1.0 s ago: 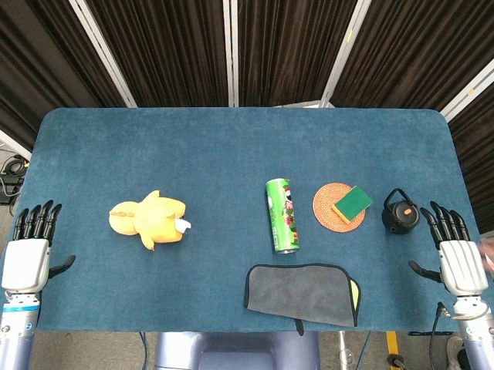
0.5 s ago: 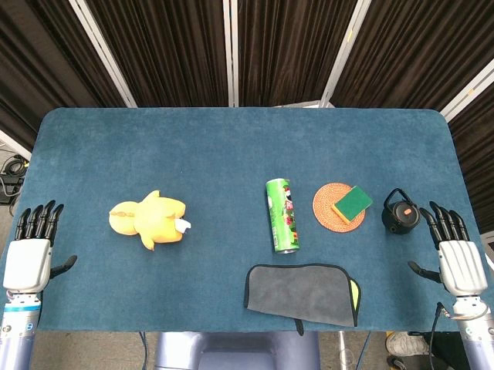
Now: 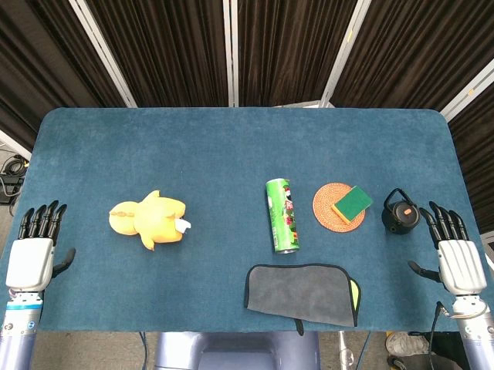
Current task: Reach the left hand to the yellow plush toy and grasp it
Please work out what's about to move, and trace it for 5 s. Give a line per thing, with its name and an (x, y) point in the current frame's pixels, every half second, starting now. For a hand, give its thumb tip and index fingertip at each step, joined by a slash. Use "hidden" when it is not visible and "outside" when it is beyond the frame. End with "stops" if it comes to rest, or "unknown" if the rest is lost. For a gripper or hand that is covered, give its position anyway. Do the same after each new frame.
left robot hand: (74, 248)/(66, 204) (89, 240)/(97, 202) (121, 229)/(135, 192) (150, 231)/(164, 196) (168, 235)/(185, 201) (161, 234)/(176, 199) (142, 230)/(155, 195) (132, 227)/(144, 191) (153, 231)/(167, 196) (170, 237)/(185, 200) (126, 244)/(133, 200)

